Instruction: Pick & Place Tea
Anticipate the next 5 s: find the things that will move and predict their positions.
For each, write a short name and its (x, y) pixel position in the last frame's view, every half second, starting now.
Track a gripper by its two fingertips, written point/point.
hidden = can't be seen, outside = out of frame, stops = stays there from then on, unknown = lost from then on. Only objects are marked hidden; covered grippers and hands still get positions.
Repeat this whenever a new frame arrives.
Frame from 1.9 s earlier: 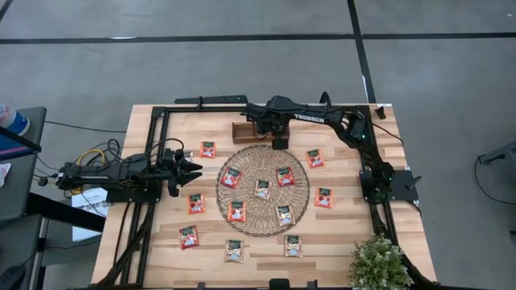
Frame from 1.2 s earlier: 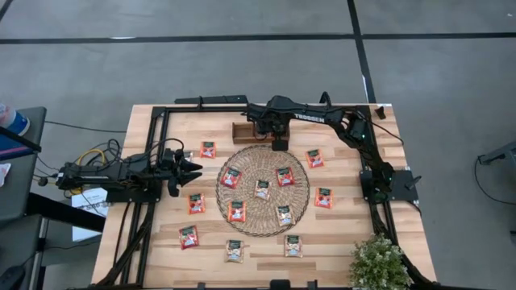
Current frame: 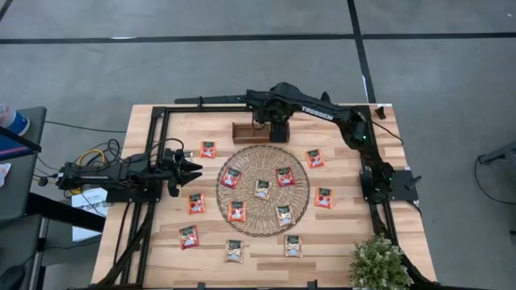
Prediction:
red tea bag: (285, 176) (285, 176) (285, 176) (285, 176) (285, 176) (285, 176) (284, 176) (283, 174) (278, 157) (278, 134) hidden
robot's right gripper: (279, 126)/(279, 119) (285, 157)/(284, 150) (286, 172)/(285, 166) (280, 174)/(279, 168) (284, 173)/(283, 167) (284, 174)/(283, 168) (284, 172)/(284, 169) (281, 169)/(281, 169) (277, 152)/(277, 152) (277, 119)/(277, 119) (281, 112)/(281, 112)

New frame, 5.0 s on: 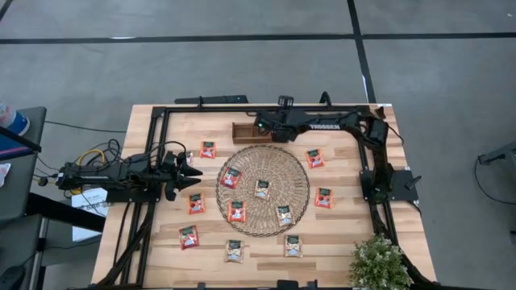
robot's left gripper: (202, 174)/(201, 180) (202, 174)/(201, 180) (202, 174)/(201, 180) (202, 174)/(201, 180) (202, 174)/(201, 180) (202, 174)/(200, 180) (202, 174)/(200, 180) (202, 165)/(201, 171) (202, 158)/(201, 163) (226, 161)/(227, 168) (238, 166)/(239, 174)
robot's right gripper: (281, 113)/(281, 113) (280, 116)/(280, 116) (279, 121)/(279, 121) (280, 120)/(280, 120) (281, 119)/(281, 117) (279, 114)/(279, 111) (292, 117)/(293, 113) (316, 128)/(318, 125) (313, 139)/(315, 137) (310, 139)/(311, 137) (312, 147)/(313, 145)

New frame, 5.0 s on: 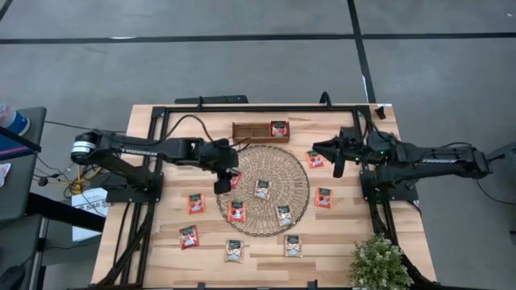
red tea bag: (231, 178) (231, 178) (231, 178) (231, 178) (231, 178) (231, 178) (231, 179) (232, 177) (234, 174) (239, 166) (251, 155)
robot's left gripper: (238, 166)/(239, 174) (235, 169)/(235, 177) (237, 166)/(238, 173) (239, 169)/(239, 177) (236, 164)/(235, 171) (237, 163)/(235, 170) (233, 169)/(231, 176) (235, 169)/(234, 171) (234, 169)/(234, 169) (238, 161)/(238, 161) (249, 152)/(249, 152)
robot's right gripper: (312, 147)/(313, 145) (309, 156)/(310, 154) (309, 159)/(309, 157) stops

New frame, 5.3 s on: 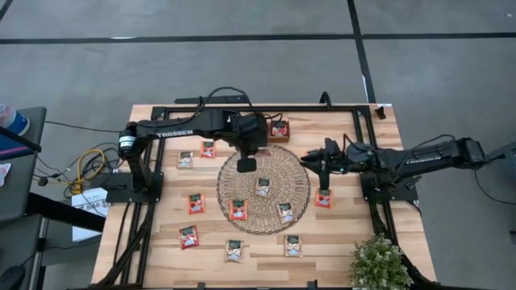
red tea bag: (260, 152) (264, 160) (263, 160) (263, 160) (263, 160) (263, 160) (264, 161) (264, 160) (270, 145) (278, 130) (278, 127)
robot's left gripper: (258, 150)/(258, 150) (260, 157)/(260, 157) (260, 157)/(260, 157) (260, 158)/(260, 158) (260, 158)/(260, 158) (261, 159)/(261, 159) (261, 158)/(261, 158) (262, 154)/(262, 155) (252, 145)/(252, 154) (246, 156)/(247, 165) (240, 149)/(242, 157)
robot's right gripper: (300, 163)/(300, 159) (281, 162)/(283, 153) (268, 162)/(270, 152) (263, 162)/(264, 154) (264, 160)/(265, 155) (265, 157)/(266, 153) (265, 156)/(265, 156) (266, 156)/(266, 156) (269, 142)/(269, 142) (281, 121)/(281, 121) (278, 122)/(278, 122)

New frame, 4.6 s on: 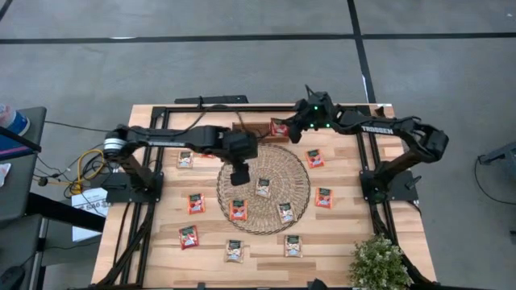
robot's left gripper: (248, 157)/(249, 166) (237, 149)/(239, 157) (225, 151)/(227, 158) (220, 151)/(222, 158) (220, 151)/(222, 157) (220, 151)/(222, 157) (220, 151)/(222, 158) (220, 151)/(222, 158) (220, 151)/(222, 157) (222, 161)/(222, 166) (208, 179)/(211, 185)
robot's right gripper: (282, 122)/(282, 122) (279, 121)/(279, 121) (280, 122)/(280, 122) (281, 121)/(281, 121) (282, 122)/(282, 122) (280, 122)/(280, 122) (280, 122)/(281, 120) (279, 121)/(281, 118) (277, 120)/(278, 116) (291, 142)/(292, 139) (299, 139)/(300, 136)

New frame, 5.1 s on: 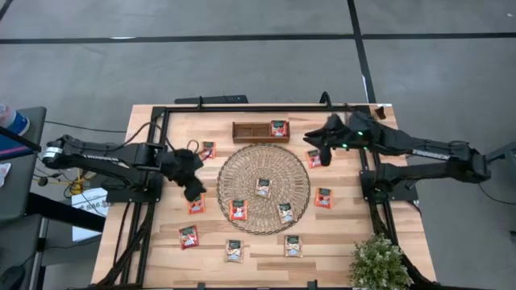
red tea bag: (189, 237) (189, 237) (189, 237) (189, 237) (189, 237) hidden hidden hidden hidden (251, 160) (255, 157)
robot's left gripper: (203, 186)/(207, 191) (188, 210)/(192, 217) (181, 226)/(184, 234) (184, 223)/(186, 232) (187, 222)/(189, 231) (188, 226)/(189, 229) (191, 232)/(191, 232) (200, 206)/(200, 206) (231, 163)/(231, 163) (249, 150)/(249, 150) (252, 144)/(252, 144)
robot's right gripper: (303, 139)/(304, 135) (326, 140)/(326, 137) (334, 143)/(334, 140) (334, 144)/(334, 141) (334, 145)/(334, 141) (334, 145)/(334, 141) (334, 145)/(334, 141) (331, 151)/(330, 148) (306, 165)/(305, 162) (280, 161)/(279, 157) (260, 155)/(260, 146)

